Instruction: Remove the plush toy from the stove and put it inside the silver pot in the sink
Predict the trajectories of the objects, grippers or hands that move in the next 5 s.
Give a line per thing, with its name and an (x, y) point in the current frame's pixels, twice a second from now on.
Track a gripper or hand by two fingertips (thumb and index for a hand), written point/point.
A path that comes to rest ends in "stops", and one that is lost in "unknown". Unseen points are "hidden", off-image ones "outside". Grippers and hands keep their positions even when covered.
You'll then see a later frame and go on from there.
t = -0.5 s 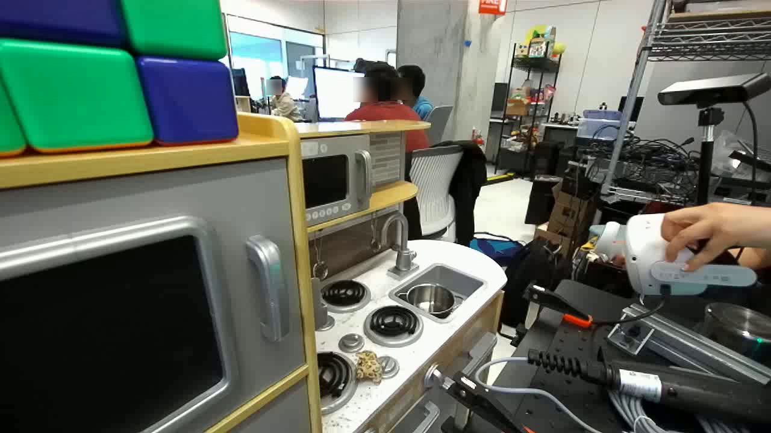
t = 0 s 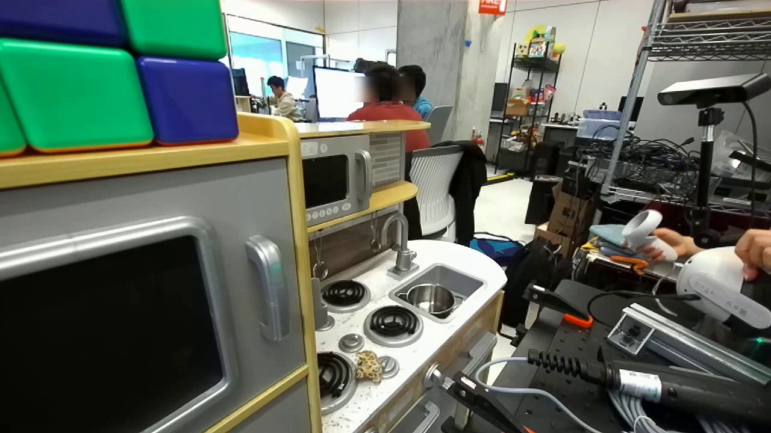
white VR controller: (647, 235) (633, 255) (619, 276) (632, 274) (677, 236) hidden hidden (736, 213) hidden hidden hidden
human hand on the left: (654, 232)/(640, 248) (639, 256)/(630, 269) (625, 279)/(620, 289) (636, 277)/(630, 284) (666, 239)/(651, 233) outside outside (726, 224)/(711, 227) outside outside outside
human hand on the right: (765, 269)/(742, 257) (753, 272)/(729, 261) (740, 274)/(716, 264) (728, 272)/(713, 257) (738, 277)/(741, 251) (741, 279)/(752, 253) (743, 281)/(759, 257) (748, 283)/(765, 258) stops
gripper: outside outside (434, 59)/(369, 49) (406, 152)/(359, 161) (394, 158)/(347, 168) (406, 226)/(364, 245) (406, 268)/(366, 292) (412, 278)/(373, 303) (411, 312)/(371, 336) (402, 331)/(362, 349) (386, 350)/(347, 366)

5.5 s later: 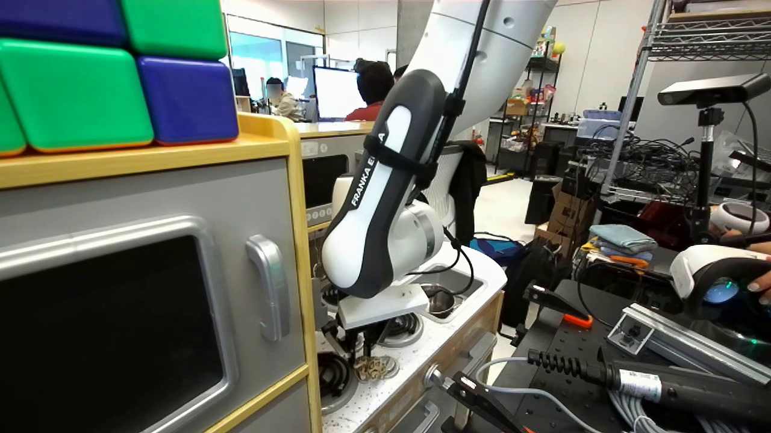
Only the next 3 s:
leopard-spotted plush toy: (371, 367) (406, 325) (437, 293) (453, 278) (449, 275) (441, 292) (432, 308)
white VR controller: (737, 221) (743, 189) (707, 221) (683, 226) (683, 226) (711, 186) (738, 146)
human hand on the left: (729, 232)/(711, 229) (728, 199)/(713, 195) (712, 220)/(695, 227) (688, 226)/(673, 233) (689, 226)/(673, 233) (714, 187)/(695, 192) (738, 148)/(717, 152)
human hand on the right: (748, 287)/(750, 248) (748, 287)/(764, 256) stops
gripper: (367, 358)/(353, 363) (397, 322)/(394, 323) (430, 287)/(427, 286) (451, 272)/(449, 272) (449, 270)/(446, 269) (443, 270)/(427, 267) (449, 267)/(415, 262)

